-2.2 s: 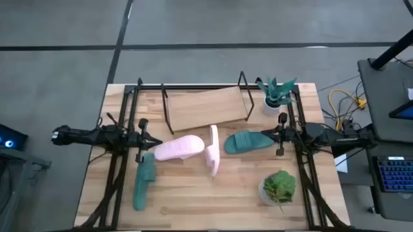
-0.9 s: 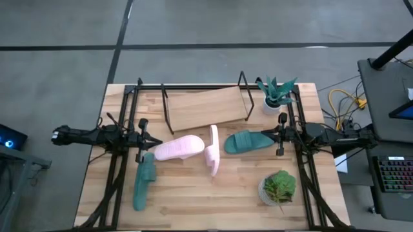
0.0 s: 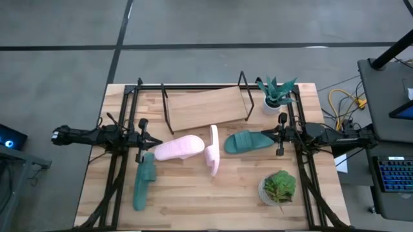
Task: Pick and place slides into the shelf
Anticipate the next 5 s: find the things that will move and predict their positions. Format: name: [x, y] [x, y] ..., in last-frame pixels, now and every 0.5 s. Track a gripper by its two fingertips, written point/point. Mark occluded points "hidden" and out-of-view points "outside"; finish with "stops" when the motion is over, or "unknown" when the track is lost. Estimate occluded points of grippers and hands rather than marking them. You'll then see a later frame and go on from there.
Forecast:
robot's left gripper: [163, 143]/[163, 143] [163, 143]/[163, 143] [163, 143]/[163, 143] [163, 143]/[163, 143] [163, 143]/[163, 143] [163, 143]/[163, 143] [163, 143]/[163, 143] [163, 143]/[163, 143] [160, 122]/[160, 123] [161, 119]/[164, 127] [163, 121]/[166, 129]
robot's right gripper: [261, 132]/[261, 132] [261, 132]/[261, 132] [261, 132]/[261, 132] [261, 132]/[261, 132] [261, 132]/[261, 132] [261, 132]/[261, 132] [261, 132]/[261, 132] [263, 129]/[263, 129] [265, 122]/[266, 119] [256, 114]/[260, 110] [251, 133]/[256, 130]

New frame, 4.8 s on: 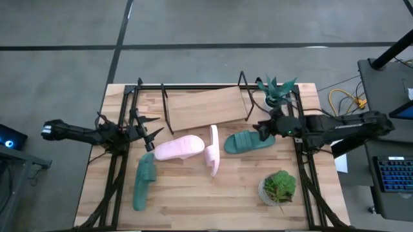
green slide sandal: [250, 142] [250, 142] [250, 142] [248, 142] [245, 139] [236, 126] [235, 121] [234, 115] [236, 110] [234, 114] [233, 115]
pink slide sandal: [213, 151] [213, 151] [213, 151] [213, 151] [213, 151] [216, 150] [221, 150] [226, 150] stops
robot's left gripper: [163, 120]/[166, 129] [163, 121]/[166, 129] [165, 122]/[168, 130] [165, 122]/[168, 130] [165, 121]/[168, 130] [169, 133]/[171, 140] [190, 134]/[191, 139] [208, 132]/[208, 134] [212, 124]/[210, 125] stops
robot's right gripper: [252, 126]/[257, 124] [252, 137]/[257, 136] [247, 142]/[250, 141] [243, 144]/[244, 143] [241, 141]/[241, 141] [232, 130]/[232, 130] [227, 126]/[227, 126] [228, 121]/[228, 121] stops

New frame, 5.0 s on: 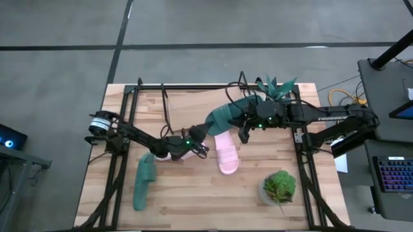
green slide sandal: [233, 115] [232, 113] [225, 105] [210, 94] [194, 86] [198, 95] [203, 103] [203, 104] [202, 105] [204, 104] [207, 101]
robot's left gripper: [213, 122]/[212, 124] [212, 121]/[212, 121] [205, 116]/[205, 116] [199, 107]/[199, 107] [190, 106]/[190, 107] [194, 115]/[195, 115] [195, 124]/[195, 124] [195, 124]/[195, 125] [195, 126]/[195, 126] [196, 127]/[196, 127] [196, 128]/[198, 129]
robot's right gripper: [228, 121]/[228, 121] [229, 117]/[229, 117] [229, 112]/[232, 107] [234, 94]/[237, 88] [234, 91]/[238, 86] [232, 107]/[232, 102] [228, 115]/[226, 111] [222, 111]/[218, 105] [212, 96]/[208, 90] [212, 95]/[209, 91] [214, 92]/[213, 90]

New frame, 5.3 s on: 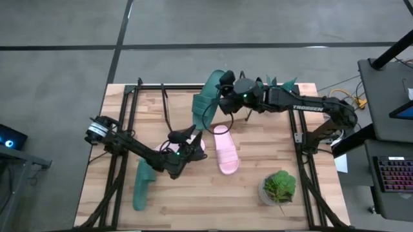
green slide sandal: [208, 100] [212, 90] [221, 117] [227, 137] [224, 131] [223, 128] [223, 127] [223, 125] [222, 123] [222, 123] [215, 119]
robot's left gripper: [195, 126]/[200, 132] [197, 137]/[203, 144] [195, 142]/[200, 150] [194, 141]/[200, 149] [201, 140]/[205, 149] [211, 140]/[214, 149] [214, 129]/[217, 138] [216, 128]/[218, 137] [214, 121]/[217, 129] [215, 120]/[217, 125] [215, 121]/[215, 121]
robot's right gripper: [217, 87]/[217, 85] [221, 85]/[221, 83] [220, 103]/[220, 101] [225, 126]/[225, 125] [225, 119]/[225, 118] [226, 115]/[226, 113] [226, 115]/[226, 114] [226, 113]/[226, 111] stops

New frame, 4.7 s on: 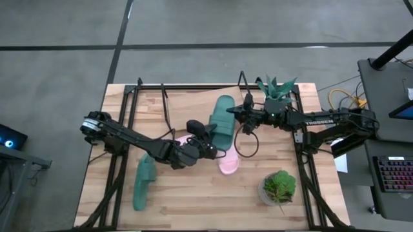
green slide sandal: [222, 123] [210, 117] [198, 110] [192, 108] [191, 110] [190, 111] stops
robot's left gripper: [216, 121]/[216, 124] [210, 117]/[210, 117] [196, 113]/[196, 113] [187, 112]/[187, 112] [185, 110]/[185, 110] [187, 110]/[187, 110] [189, 112]/[191, 116] [190, 115]/[192, 123] [198, 117]/[200, 125] [198, 115]/[199, 123] [196, 114]/[197, 119]
robot's right gripper: [225, 116]/[225, 115] [227, 110]/[228, 103] [227, 110]/[229, 102] [226, 117]/[228, 108] stops

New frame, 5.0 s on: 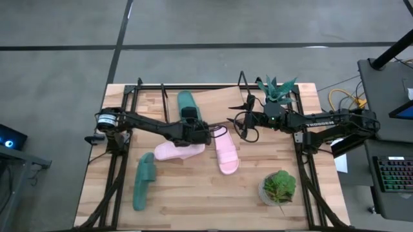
green slide sandal: [189, 113] [188, 112] [184, 111] [181, 112] stops
robot's left gripper: [196, 114]/[197, 119] [194, 116]/[194, 116] [189, 114]/[189, 114] [184, 118]/[184, 118] [183, 117]/[184, 123] [200, 128]/[202, 137] [203, 137]/[202, 148] [199, 143]/[198, 153] stops
robot's right gripper: [226, 118]/[228, 109] [226, 118]/[228, 109] [226, 118]/[228, 109] [227, 118]/[228, 109] [227, 118]/[228, 109] [227, 119]/[228, 110] [230, 143]/[230, 133] [235, 163]/[233, 154] [232, 165]/[229, 157] [230, 163]/[228, 156] [230, 159]/[228, 153]

